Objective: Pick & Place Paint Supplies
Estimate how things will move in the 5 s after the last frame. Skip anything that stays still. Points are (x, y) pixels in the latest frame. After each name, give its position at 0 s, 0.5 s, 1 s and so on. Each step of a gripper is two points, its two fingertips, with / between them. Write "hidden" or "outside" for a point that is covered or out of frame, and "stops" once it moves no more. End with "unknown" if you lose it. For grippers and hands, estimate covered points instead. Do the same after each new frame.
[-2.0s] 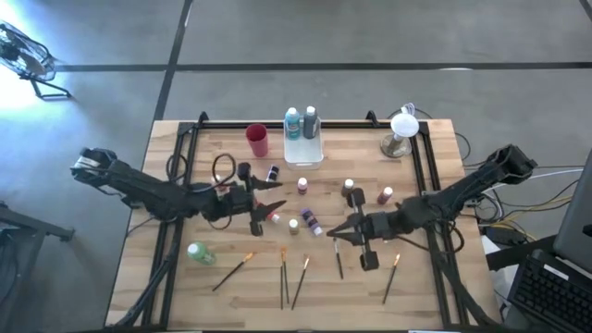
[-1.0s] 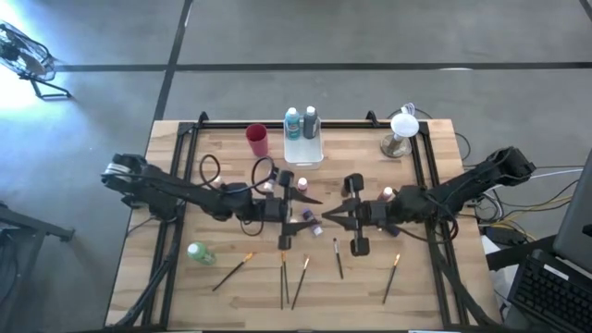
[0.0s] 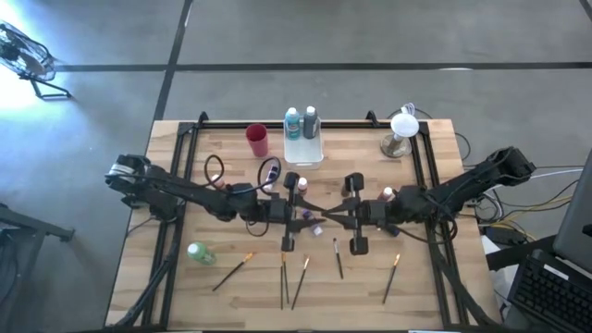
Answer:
thin paintbrush: (323, 215) (323, 215) (319, 210) (291, 174) (277, 143) (270, 127) (266, 122) (263, 123) (260, 125) (257, 127) (257, 129)
robot's left gripper: (327, 211)/(327, 219) (327, 214)/(327, 215) (323, 211)/(323, 212) (293, 167)/(294, 168) (277, 134)/(277, 134) (269, 116)/(270, 117) (265, 111)/(265, 112) (260, 112)/(261, 112) (255, 114)/(255, 114) (257, 119)/(257, 119) (261, 123)/(261, 123)
robot's right gripper: (322, 212)/(322, 212) (322, 213)/(322, 213) (325, 210)/(325, 203) (342, 205)/(343, 191) (344, 192)/(348, 182) (346, 185)/(349, 179) (347, 184)/(349, 180) (346, 185)/(349, 178) (346, 180)/(350, 173) stops

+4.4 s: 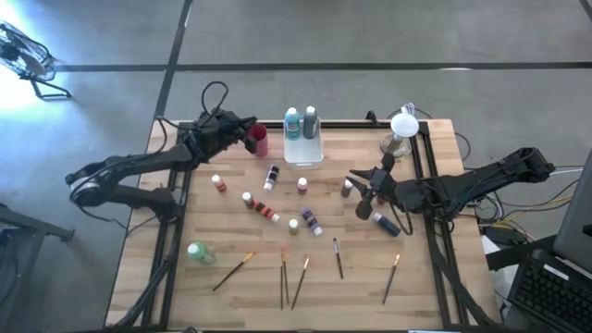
robot's left gripper: (256, 118)/(256, 118) (261, 123)/(261, 123) (260, 124)/(261, 125) (258, 122)/(263, 125) (259, 114)/(263, 118) (248, 134)/(251, 139) (246, 178)/(248, 183) (220, 220)/(222, 225) (195, 254)/(197, 260) (191, 249)/(195, 255) (190, 245)/(194, 250)

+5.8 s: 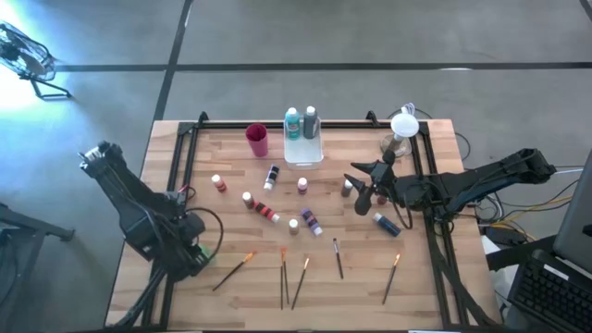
light green paint bottle: (202, 253) (202, 253) (202, 253) (202, 253) (202, 253) hidden hidden (273, 185) (291, 154) (301, 130) (302, 128)
robot's left gripper: (189, 245)/(196, 253) (190, 245)/(197, 254) (187, 246)/(194, 254) (190, 243)/(197, 252) (189, 246)/(194, 253) (196, 239)/(200, 246) (212, 222)/(216, 229) (256, 175)/(259, 183) (284, 138)/(287, 144) (286, 126)/(289, 132) (289, 122)/(292, 127)
robot's right gripper: (345, 174)/(350, 165) (344, 175)/(351, 164) (345, 174)/(350, 165) (344, 175)/(351, 164) (345, 174)/(350, 165) (345, 173)/(350, 166) (346, 173)/(350, 166) (345, 174)/(351, 165) (353, 161)/(359, 153) (358, 149)/(363, 142) (359, 142)/(367, 136)

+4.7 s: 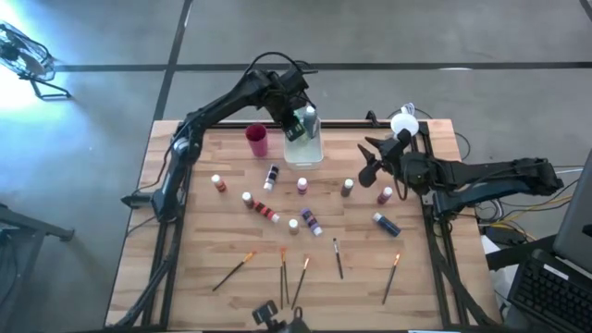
robot's left gripper: (288, 121)/(292, 127) (289, 123)/(292, 129) (289, 122)/(292, 127) (290, 123)/(293, 129) (290, 112)/(296, 122) (276, 98)/(284, 109) (271, 105)/(280, 118) (263, 162)/(270, 176) (256, 173)/(261, 187) (266, 194)/(266, 211) (271, 205)/(271, 220)
robot's right gripper: (359, 145)/(365, 139) (360, 141)/(368, 134) (361, 140)/(367, 134) (361, 140)/(368, 133) (360, 140)/(368, 133) (361, 139)/(367, 133) (362, 137)/(366, 133) (363, 136)/(365, 134) (362, 140)/(364, 138) (355, 155)/(359, 150) (351, 171)/(353, 165)

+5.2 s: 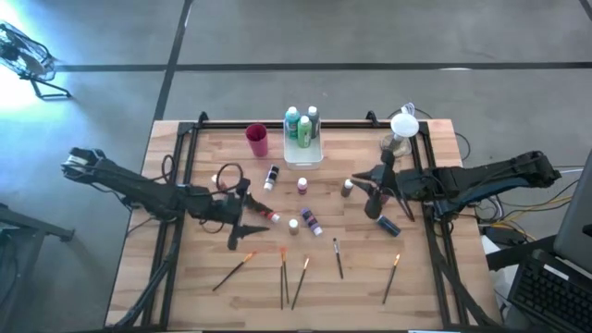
robot's left gripper: (273, 211)/(271, 228) (269, 212)/(267, 229) (265, 218)/(263, 235) (265, 218)/(263, 234) (265, 213)/(264, 229) (265, 212)/(264, 228) (265, 213)/(264, 228) (257, 214)/(258, 227) (246, 234)/(250, 245) (249, 238)/(256, 248) (246, 241)/(254, 250)
robot's right gripper: (351, 180)/(352, 176) (356, 182)/(359, 177) (357, 188)/(360, 181) (362, 181)/(365, 175) (348, 176)/(351, 171) (338, 173)/(340, 170) (341, 166)/(342, 163) (363, 187)/(366, 181) (358, 189)/(362, 181) stops

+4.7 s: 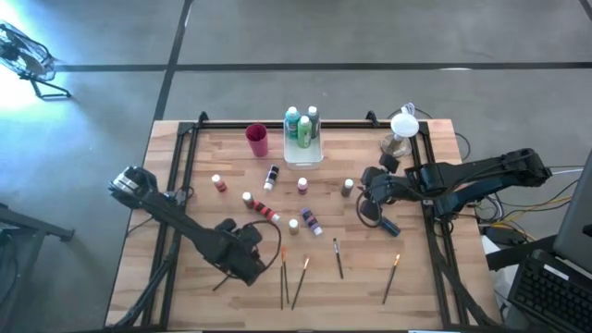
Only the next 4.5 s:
black paintbrush with orange bristles: (234, 271) (234, 271) (234, 271) (233, 271) (232, 276) (236, 251) (248, 197) (258, 144) (257, 125) (255, 117)
robot's left gripper: (248, 241)/(256, 251) (250, 243)/(257, 253) (251, 249)/(258, 259) (252, 252)/(256, 258) (253, 255)/(253, 255) (259, 234)/(259, 234) (259, 176)/(259, 176) (265, 128)/(265, 128) (258, 113)/(258, 113) (254, 102)/(254, 102)

